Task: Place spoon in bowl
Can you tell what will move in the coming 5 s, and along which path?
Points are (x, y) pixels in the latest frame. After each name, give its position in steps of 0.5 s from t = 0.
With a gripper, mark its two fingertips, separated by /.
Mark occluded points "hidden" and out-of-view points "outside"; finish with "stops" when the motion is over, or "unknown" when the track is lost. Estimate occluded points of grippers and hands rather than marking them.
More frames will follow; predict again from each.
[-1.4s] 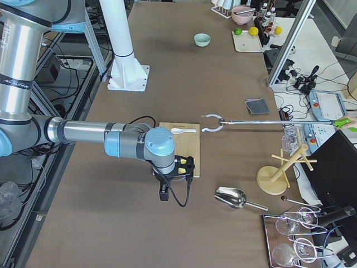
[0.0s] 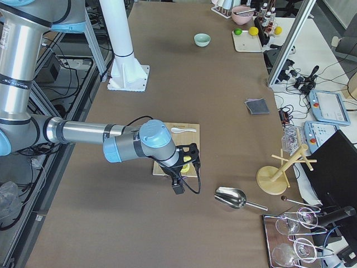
pale green bowl: (202, 40) (202, 40) (202, 40) (202, 40) (202, 40) (204, 44) (206, 48) (206, 53) (201, 66) (199, 70) (199, 72)
left gripper: (180, 194)/(179, 190) (187, 179)/(186, 176) (195, 164)/(194, 161) (199, 153)/(199, 150) (198, 150)/(198, 147) stops
right gripper: outside outside outside (206, 20)/(207, 18) (205, 29)/(206, 27) (206, 36)/(207, 34) (207, 43)/(207, 40) (207, 50)/(207, 48) (201, 63)/(201, 61) stops

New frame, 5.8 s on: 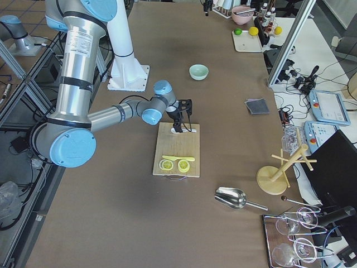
white ceramic spoon: (182, 131) (182, 131) (182, 131) (182, 131) (182, 131) (183, 130) (183, 124) (189, 105) (195, 86) (200, 73) (201, 74)
left gripper: (179, 132)/(179, 130) (182, 131)/(182, 127) (184, 131)/(184, 127) (186, 132)/(186, 128) (188, 133)/(188, 129) (188, 131)/(188, 128) (188, 125)/(188, 123) (193, 106)/(193, 104) (198, 87)/(198, 85) (201, 74)/(202, 71) (200, 74)/(201, 71)

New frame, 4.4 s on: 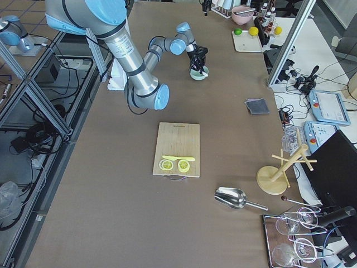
left gripper: (201, 74)/(202, 71) (200, 74)/(201, 71) (199, 74)/(200, 71) (196, 96)/(197, 92) (191, 136)/(191, 132) (187, 175)/(186, 172) (181, 190)/(181, 186) (176, 199)/(176, 195) (175, 200)/(175, 197) stops

